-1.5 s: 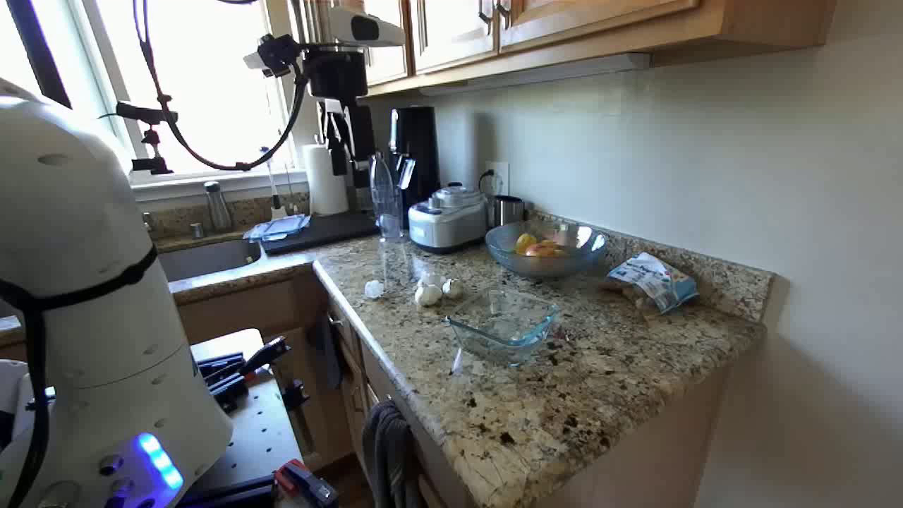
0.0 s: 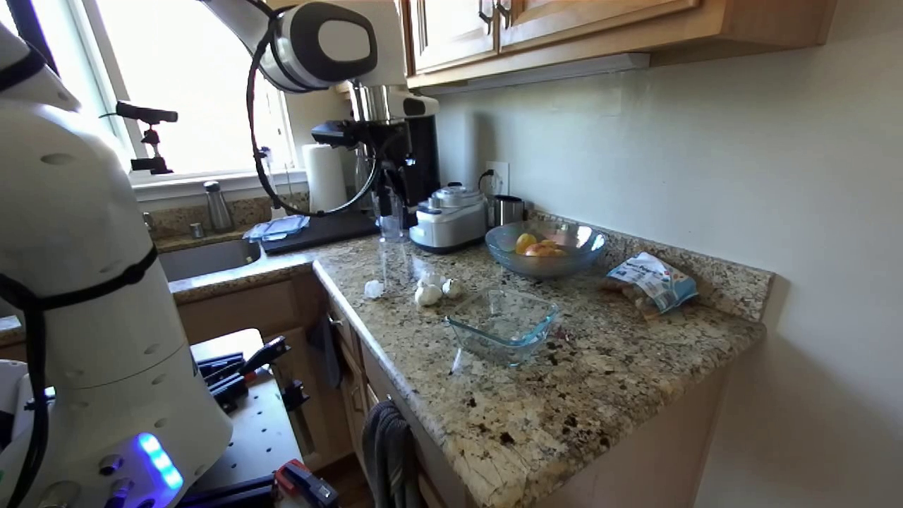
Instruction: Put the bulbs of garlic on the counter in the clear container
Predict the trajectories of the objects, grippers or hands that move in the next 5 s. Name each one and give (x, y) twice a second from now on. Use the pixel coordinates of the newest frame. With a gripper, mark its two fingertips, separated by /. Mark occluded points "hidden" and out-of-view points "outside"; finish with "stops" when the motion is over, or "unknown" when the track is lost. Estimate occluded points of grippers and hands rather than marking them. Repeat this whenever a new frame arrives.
gripper: (412, 225)/(388, 215) (420, 236)/(397, 227) (421, 238)/(398, 229) (427, 263)/(411, 249) (434, 280)/(421, 267) (437, 292)/(425, 279) (439, 303)/(429, 289) (434, 303)/(426, 289) (432, 303)/(426, 292) (433, 303)/(426, 292) (436, 293)/(428, 281)

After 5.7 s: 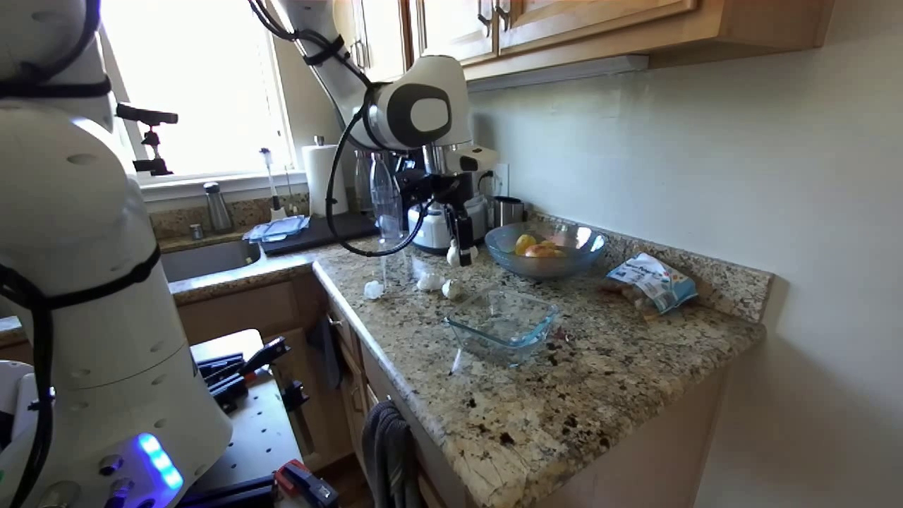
large white garlic bulb: (461, 255) (476, 279) (485, 307) (494, 326) (499, 334) stops
gripper: (467, 263)/(460, 251) (489, 276)/(486, 264) (491, 314)/(493, 300) (494, 323)/(496, 305) (483, 282)/(482, 263) (457, 251)/(453, 234) (451, 271)/(446, 255) (456, 286)/(451, 270) (462, 298)/(457, 282) (461, 297)/(459, 288) (466, 275)/(465, 274)

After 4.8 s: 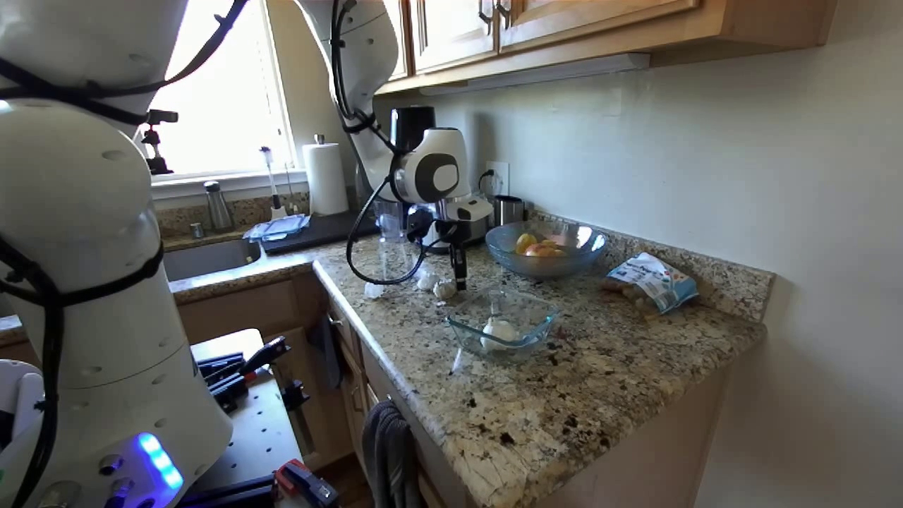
small white garlic bulb: (444, 291) (446, 290) (446, 289) (446, 289) (446, 289) (446, 290) (445, 291) (444, 291) (453, 273) (481, 257) (501, 266)
gripper: (462, 288)/(461, 284) (469, 266)/(468, 262) (447, 270)/(445, 257) (438, 280)/(437, 264) (438, 290)/(437, 273) (444, 297)/(442, 279) (447, 297)/(444, 283) (449, 297)/(447, 289) (456, 283)/(454, 275) (484, 254)/(483, 246) (509, 273)/(511, 264)

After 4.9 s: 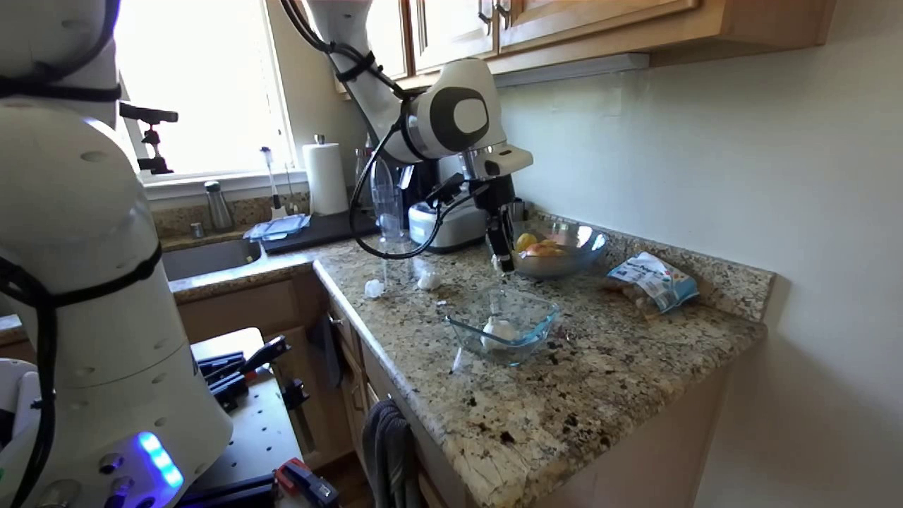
small white garlic bulb: (502, 262) (493, 290) (484, 308) (495, 311) (505, 315) stops
white garlic bulb: (427, 281) (427, 281) (427, 281) (427, 281) (427, 281) (427, 281) (427, 281) (427, 281) (429, 281) (435, 271) (452, 243)
gripper: (509, 269)/(511, 260) (498, 299)/(502, 290) (487, 315)/(492, 306) (484, 292)/(492, 275) (458, 251)/(458, 233) (436, 259)/(429, 242) (435, 277)/(424, 262) (434, 287)/(421, 273) (436, 287)/(430, 280) (438, 284)/(431, 278) (461, 246)/(455, 240)

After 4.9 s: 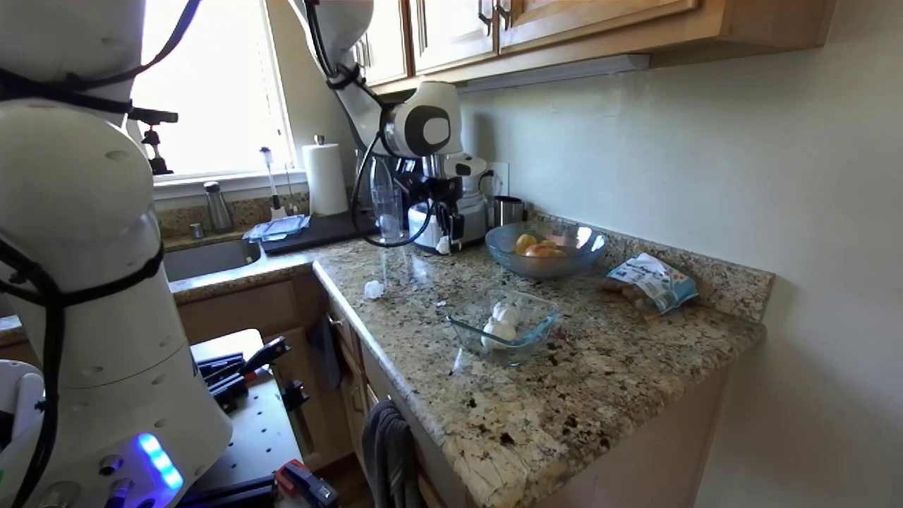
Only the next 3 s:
white garlic bulb: (447, 244) (478, 240) (483, 269) (477, 295) (479, 316) stops
gripper: (456, 250)/(450, 244) (491, 242)/(488, 236) (495, 275)/(496, 268) (487, 303)/(490, 295) (483, 299)/(487, 286) (458, 257)/(458, 240) (435, 241)/(431, 224)

